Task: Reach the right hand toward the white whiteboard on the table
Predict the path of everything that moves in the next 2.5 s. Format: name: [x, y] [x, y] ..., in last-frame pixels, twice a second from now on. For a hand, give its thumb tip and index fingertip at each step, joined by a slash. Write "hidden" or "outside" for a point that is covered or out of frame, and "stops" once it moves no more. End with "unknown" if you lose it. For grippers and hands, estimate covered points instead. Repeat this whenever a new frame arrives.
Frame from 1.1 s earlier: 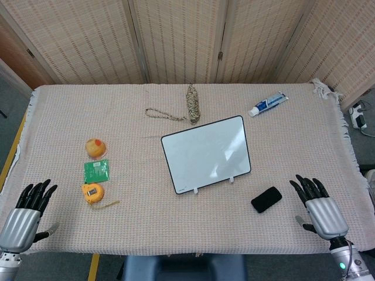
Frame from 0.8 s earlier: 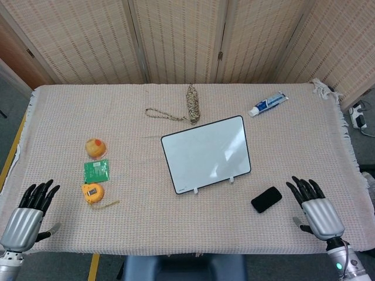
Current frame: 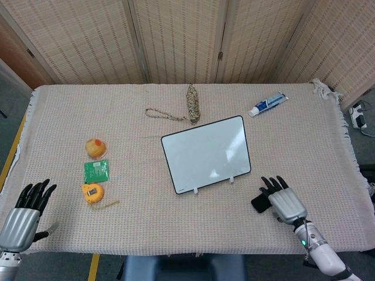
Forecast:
black rectangular eraser: [267, 200] [267, 200] [266, 197] [241, 173] [225, 155] [219, 150]
right robot hand: [274, 213]/[260, 188] [268, 210]/[259, 190] [268, 207]/[259, 186] [242, 183]/[235, 164] [227, 164]/[220, 146] [225, 162]/[215, 136]

